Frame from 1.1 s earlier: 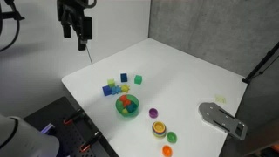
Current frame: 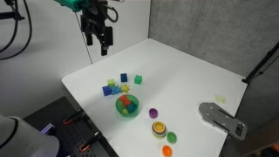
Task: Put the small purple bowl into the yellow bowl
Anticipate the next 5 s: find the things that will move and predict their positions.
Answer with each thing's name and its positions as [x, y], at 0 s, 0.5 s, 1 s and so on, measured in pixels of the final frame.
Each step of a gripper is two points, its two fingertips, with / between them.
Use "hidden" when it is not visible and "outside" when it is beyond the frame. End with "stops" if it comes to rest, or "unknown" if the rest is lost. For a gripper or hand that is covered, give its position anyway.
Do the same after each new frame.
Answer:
gripper: [103, 56]/[90, 46] [119, 71]/[108, 63] [136, 88]/[125, 79] [142, 95]/[131, 86] [145, 100]/[136, 90] [153, 105]/[145, 96] [155, 108]/[147, 99] [152, 110]/[146, 101] [151, 112]/[145, 104] [151, 112]/[149, 110] [154, 112]/[154, 111]

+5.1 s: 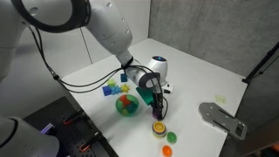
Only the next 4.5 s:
small purple bowl: [156, 114] [159, 120] [159, 125] stops
gripper: [155, 112]/[154, 111] [157, 117]/[156, 116] [156, 122]/[155, 121] [158, 125]/[157, 124] [160, 124]/[159, 123] [160, 123]/[159, 122] [157, 122]/[156, 120] [159, 118]/[154, 109] [154, 108]/[146, 97] [142, 87]/[132, 77]

